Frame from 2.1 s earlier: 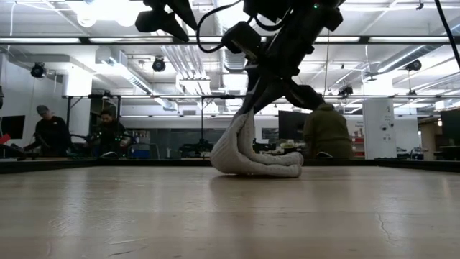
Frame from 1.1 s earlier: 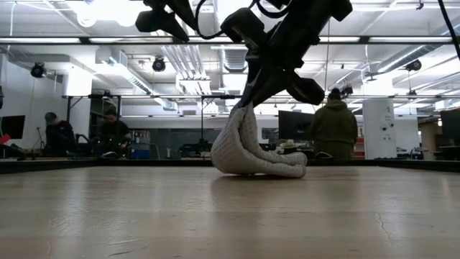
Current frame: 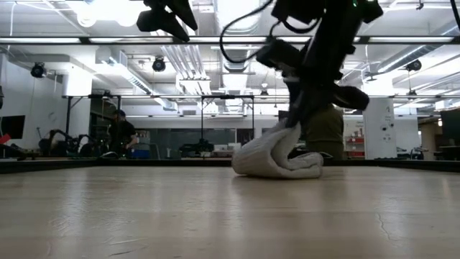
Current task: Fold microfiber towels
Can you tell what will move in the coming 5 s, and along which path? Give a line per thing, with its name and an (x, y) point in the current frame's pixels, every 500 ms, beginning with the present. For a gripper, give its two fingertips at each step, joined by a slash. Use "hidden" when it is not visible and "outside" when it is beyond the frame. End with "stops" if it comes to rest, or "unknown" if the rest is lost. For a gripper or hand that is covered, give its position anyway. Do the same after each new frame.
white waffle-weave towel: (277, 154) (291, 157) stops
robot's left gripper: (188, 39)/(195, 29) (188, 39)/(195, 29) (188, 39)/(195, 29) (188, 39)/(195, 29) (188, 39)/(195, 29) (190, 38)/(197, 28) (196, 32)/(203, 25) (204, 17)/(208, 8) (177, 12)/(180, 3) (158, 29)/(159, 20) (150, 40)/(152, 32)
robot's right gripper: (290, 127)/(290, 127) (323, 160)/(324, 161) (321, 162)/(327, 163) (314, 157)/(329, 161) (311, 128)/(325, 134) (304, 79)/(313, 87) (287, 15)/(290, 26) outside outside outside outside

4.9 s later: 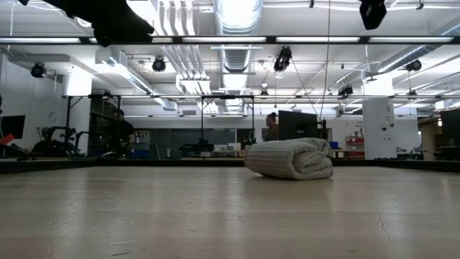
robot's left gripper: (152, 37)/(154, 29) (145, 47)/(148, 41) (142, 62)/(145, 58) (137, 92)/(140, 87) (129, 105)/(132, 100) (125, 113)/(128, 108) (125, 113)/(126, 109) (129, 102)/(128, 98) (127, 107)/(126, 103) stops
robot's right gripper: outside outside/(363, 6) (372, 16)/(367, 22) (394, 3)/(387, 9) (392, 24)/(385, 30) outside/(409, 5) stops

